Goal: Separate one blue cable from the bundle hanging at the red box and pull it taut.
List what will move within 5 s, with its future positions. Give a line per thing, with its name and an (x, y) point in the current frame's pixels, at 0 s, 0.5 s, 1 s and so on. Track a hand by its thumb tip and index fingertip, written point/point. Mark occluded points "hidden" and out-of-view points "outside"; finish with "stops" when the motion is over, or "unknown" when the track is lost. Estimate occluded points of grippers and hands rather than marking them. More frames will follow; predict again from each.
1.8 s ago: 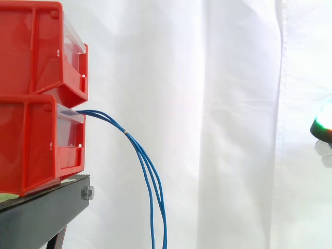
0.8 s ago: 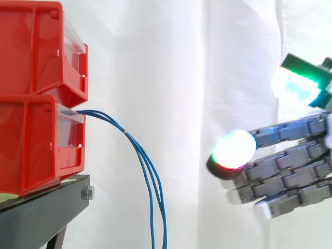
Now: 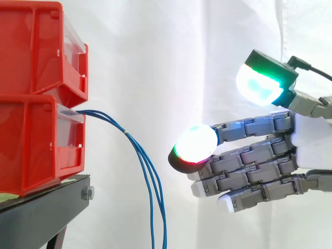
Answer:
single blue cable: (143, 151) (143, 151) (143, 151) (143, 151) (143, 151) (143, 151) (143, 151) (145, 150) (150, 149) (156, 148) (162, 145)
blue cable bundle with yellow tie: (140, 153) (140, 153) (140, 153) (140, 153) (140, 153) (140, 153) (140, 153) (142, 151) (147, 151) (153, 150) (160, 148)
five-fingered robot hand: (243, 89)/(183, 144) (219, 120)/(161, 176) (209, 121)/(148, 176) (193, 123)/(128, 182) (183, 123)/(117, 183) (178, 142)/(116, 183) (175, 136)/(111, 174) (172, 126)/(109, 164) (170, 125)/(115, 159) (169, 127)/(125, 156) (166, 122)/(134, 149)

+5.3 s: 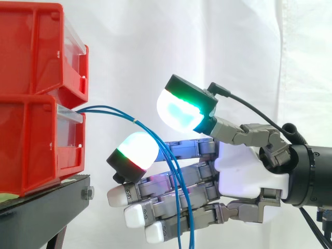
single blue cable: (163, 143) (172, 139) (170, 139) (173, 135) (175, 134) (175, 133) (175, 132) (174, 131) (176, 130) (174, 129) (173, 128)
blue cable bundle with yellow tie: (161, 145) (169, 142) (168, 141) (171, 138) (173, 137) (174, 135) (173, 134) (175, 133) stops
five-fingered robot hand: (163, 115)/(134, 141) (158, 117)/(143, 133) (161, 128)/(144, 131) (157, 110)/(145, 127) (155, 113)/(147, 126) (157, 112)/(148, 126) (160, 110)/(149, 124) (165, 116)/(150, 122) (168, 117)/(150, 121) (164, 116)/(150, 121) (173, 135)/(151, 121)

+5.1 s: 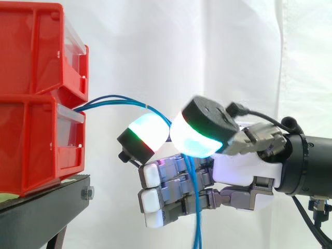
single blue cable: (173, 128) (173, 129) (172, 131) (171, 132) (171, 132) (171, 132) (168, 132) (166, 132) (166, 133) (167, 134) (170, 138)
blue cable bundle with yellow tie: (173, 131) (172, 132) (171, 134) (171, 135) (170, 135) (170, 135) (166, 137) (150, 148) (142, 154) stops
five-fingered robot hand: (175, 139)/(151, 121) (169, 130)/(150, 123) (163, 122)/(149, 125) (158, 115)/(148, 126) (158, 114)/(148, 125) (158, 114)/(147, 124) (160, 121)/(146, 125) (167, 122)/(146, 125) (165, 117)/(146, 126) (156, 114)/(147, 127) (156, 116)/(147, 128)

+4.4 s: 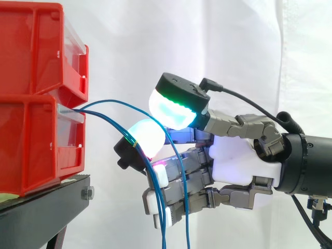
single blue cable: (167, 134) (170, 137) (173, 142) (180, 153) (184, 159) (183, 165) (186, 153) (189, 122) (190, 88) (191, 86) (193, 94)
five-fingered robot hand: (156, 114)/(147, 127) (156, 116)/(147, 128) (156, 120)/(148, 131) (157, 131)/(150, 142) (160, 140)/(152, 151) (163, 149)/(156, 161) (175, 141)/(169, 153) (182, 114)/(177, 125) (180, 78)/(175, 90) (179, 74)/(174, 87) (181, 81)/(175, 94)

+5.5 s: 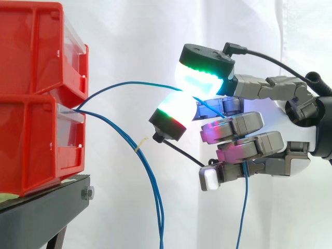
single blue cable: (195, 99) (195, 102) (197, 105) (198, 108) stops
five-fingered robot hand: (183, 87)/(179, 99) (185, 80)/(179, 104) (186, 83)/(182, 108) (187, 86)/(185, 112) (184, 95)/(185, 112) (184, 97)/(186, 113) (184, 99)/(186, 114) stops

